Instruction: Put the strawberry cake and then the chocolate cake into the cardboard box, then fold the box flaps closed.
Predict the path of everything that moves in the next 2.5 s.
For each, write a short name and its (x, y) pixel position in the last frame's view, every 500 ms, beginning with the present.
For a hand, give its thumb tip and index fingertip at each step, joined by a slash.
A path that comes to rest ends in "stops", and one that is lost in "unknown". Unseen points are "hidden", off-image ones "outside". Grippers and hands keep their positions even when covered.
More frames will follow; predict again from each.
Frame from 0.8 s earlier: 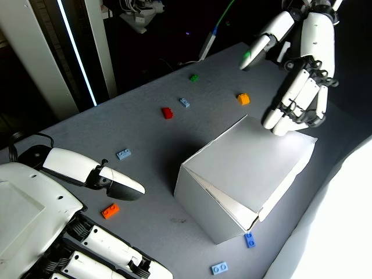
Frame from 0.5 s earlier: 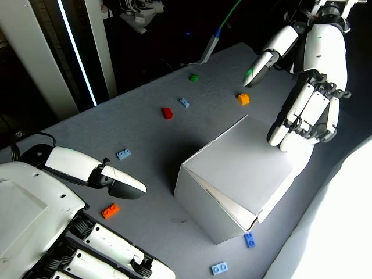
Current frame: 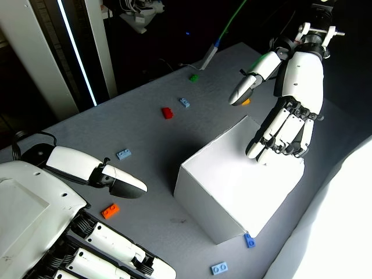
left robot hand: (145, 190)/(174, 274) (144, 190)/(173, 274) (144, 188)/(166, 269) (146, 185)/(145, 251) (147, 183)/(130, 240) (146, 182)/(129, 238)
right robot hand: (231, 103)/(249, 155) (231, 102)/(249, 155) (239, 74)/(257, 123) (239, 51)/(253, 89) (229, 45)/(250, 66) (225, 46)/(246, 65)

